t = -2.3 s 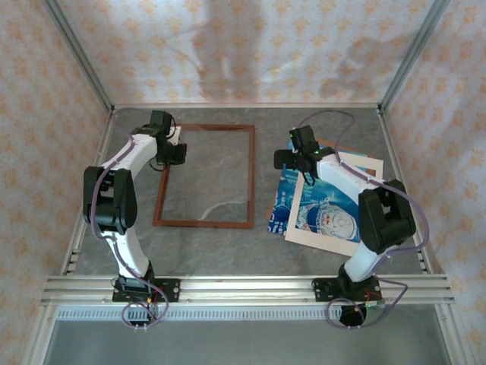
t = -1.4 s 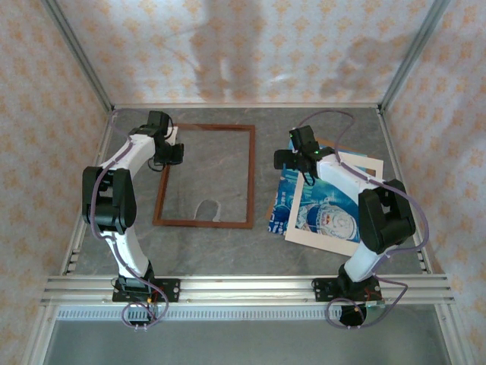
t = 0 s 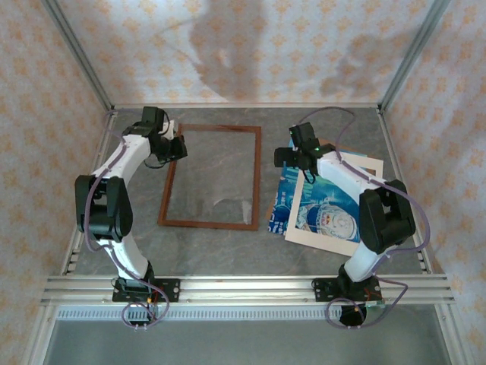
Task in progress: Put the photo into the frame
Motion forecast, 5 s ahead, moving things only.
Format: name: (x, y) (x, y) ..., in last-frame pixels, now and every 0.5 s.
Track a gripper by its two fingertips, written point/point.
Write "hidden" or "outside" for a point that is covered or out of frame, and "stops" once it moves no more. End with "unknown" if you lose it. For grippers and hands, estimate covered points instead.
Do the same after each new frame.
clear plastic sheet: (210, 167) (210, 168) (209, 152) (219, 158) (225, 165) (226, 169) stops
robot's left gripper: (185, 155)/(185, 155) (186, 156)/(186, 156) (198, 125)/(198, 125) (226, 126)/(227, 126) (206, 158)/(206, 158) (202, 159)/(202, 159) (199, 162)/(200, 162) (197, 163)/(197, 163) stops
robot's right gripper: (281, 158)/(306, 158) (281, 159)/(306, 159) (290, 151)/(317, 150) (320, 130)/(349, 136) (305, 144)/(333, 147) (298, 147)/(325, 150) stops

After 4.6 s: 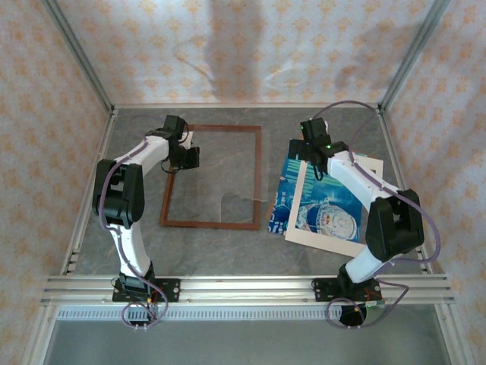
clear plastic sheet: (225, 172) (225, 172) (225, 172) (223, 172) (221, 172) (219, 171) (217, 171) (216, 170) stops
robot's left gripper: (197, 166)/(197, 166) (197, 166)/(197, 166) (196, 166)/(196, 166) (195, 166)/(195, 166) (192, 166)/(192, 166) (192, 166)/(192, 166) (192, 164)/(192, 164) (189, 161)/(189, 161) (187, 161)/(187, 161) stops
robot's right gripper: (297, 149)/(324, 152) (297, 150)/(324, 152) (296, 150)/(323, 153) (296, 150)/(323, 153) (296, 150)/(323, 153) (285, 156)/(312, 157) stops

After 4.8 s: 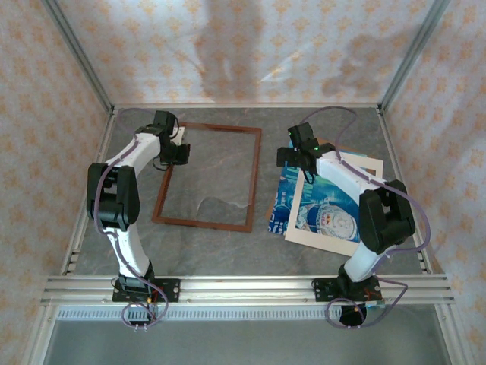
robot's left gripper: (185, 161)/(185, 161) (185, 161)/(185, 161) (184, 161)/(185, 161) (184, 161)/(184, 161) (182, 161)/(182, 161) (182, 161)/(182, 161) (182, 161)/(182, 161) (182, 161)/(182, 161) (178, 162)/(186, 162) (171, 170)/(188, 168) (160, 164)/(182, 160)
robot's right gripper: (284, 158)/(311, 159) (284, 158)/(311, 159) (284, 158)/(311, 159) (284, 158)/(311, 159) (284, 158)/(311, 159) (284, 158)/(311, 159) (284, 158)/(311, 159) (284, 158)/(311, 159) (284, 158)/(311, 159) (284, 158)/(311, 159) (272, 162)/(297, 162)

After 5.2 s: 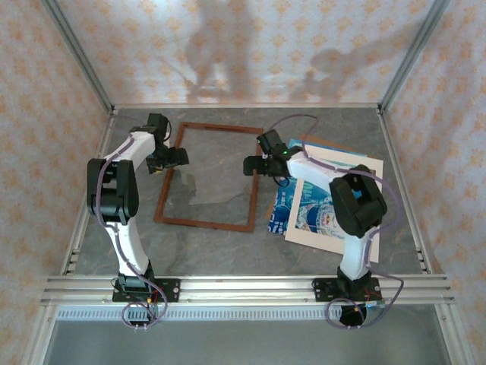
white mat border: (338, 200) (338, 200) (338, 200) (338, 200) (337, 200) (334, 197) (330, 194) (327, 191) stops
blue photo print: (321, 192) (321, 192) (321, 192) (321, 192) (321, 191) (316, 187) (309, 181) (304, 176) stops
robot's left gripper: (161, 169)/(183, 164) (167, 179)/(186, 170) (177, 168)/(198, 159) (279, 181)/(299, 187) (294, 194)/(312, 204) (278, 183)/(296, 191) (278, 181)/(296, 188) (284, 184)/(302, 191) stops
robot's right gripper: (250, 168)/(275, 168) (241, 171)/(264, 173) (259, 161)/(283, 162) (356, 148)/(380, 161) (365, 174)/(385, 189) (345, 182)/(361, 198) (359, 175)/(377, 192) (351, 190)/(368, 206) (346, 187)/(361, 202) (356, 188)/(375, 203) (352, 190)/(368, 204)

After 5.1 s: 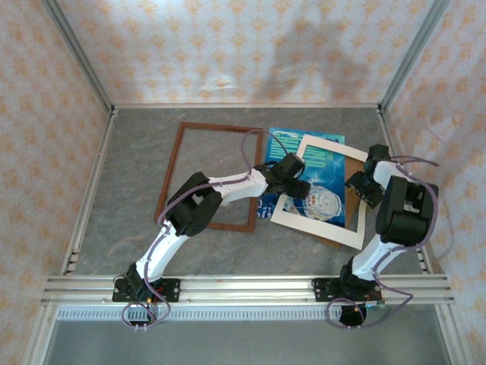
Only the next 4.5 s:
white mat border: (327, 189) (327, 188) (325, 188) (323, 188) (322, 165) (321, 163) (315, 167) (298, 177) (241, 160) (211, 170)
robot's left gripper: (286, 184)/(304, 190) (287, 184)/(305, 190) (288, 184)/(305, 190) (284, 187)/(303, 193) (269, 168)/(290, 171) (274, 153)/(292, 155) (280, 151)/(289, 150) (281, 155)/(281, 155) (232, 138)/(233, 138) (191, 155)/(191, 155)
robot's right gripper: (351, 190)/(366, 203) (354, 194)/(363, 202) (359, 199)/(362, 201) (365, 196)/(365, 196) (360, 182)/(360, 182) (356, 182)/(356, 182) (354, 180)/(354, 180) (338, 169)/(352, 175) (325, 138)/(344, 147) (320, 143)/(338, 152)

